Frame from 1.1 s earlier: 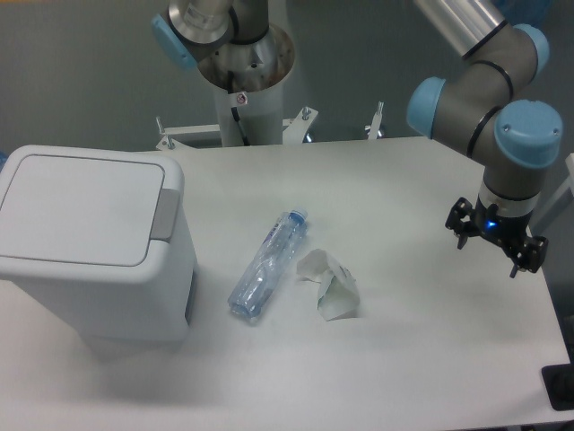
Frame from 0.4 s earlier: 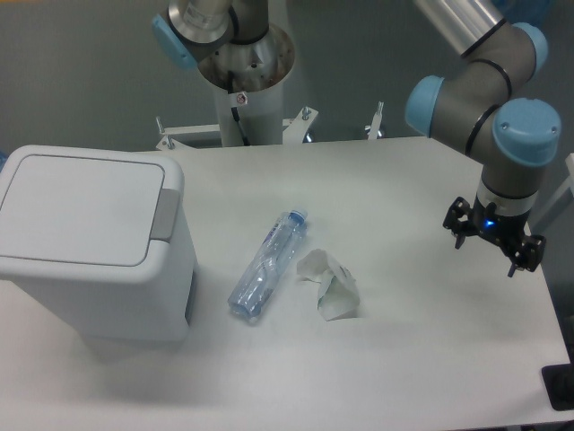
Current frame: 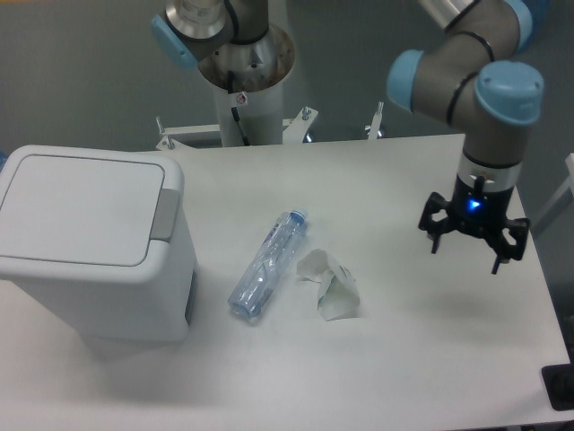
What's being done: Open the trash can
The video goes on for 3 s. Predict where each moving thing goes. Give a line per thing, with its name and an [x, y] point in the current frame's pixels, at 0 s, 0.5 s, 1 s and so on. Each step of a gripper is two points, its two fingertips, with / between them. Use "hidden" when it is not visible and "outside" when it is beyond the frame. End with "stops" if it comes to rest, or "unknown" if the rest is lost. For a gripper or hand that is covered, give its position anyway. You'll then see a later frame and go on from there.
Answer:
white trash can lid: [79, 209] [79, 209] [79, 209] [79, 209] [79, 209] [58, 199] [11, 175]
gripper: [495, 269]/[440, 250] [427, 277]/[366, 264] [308, 256]/[246, 230] [244, 244]/[185, 211] [232, 248]/[174, 214] [230, 257]/[174, 223] [225, 258]/[169, 224]

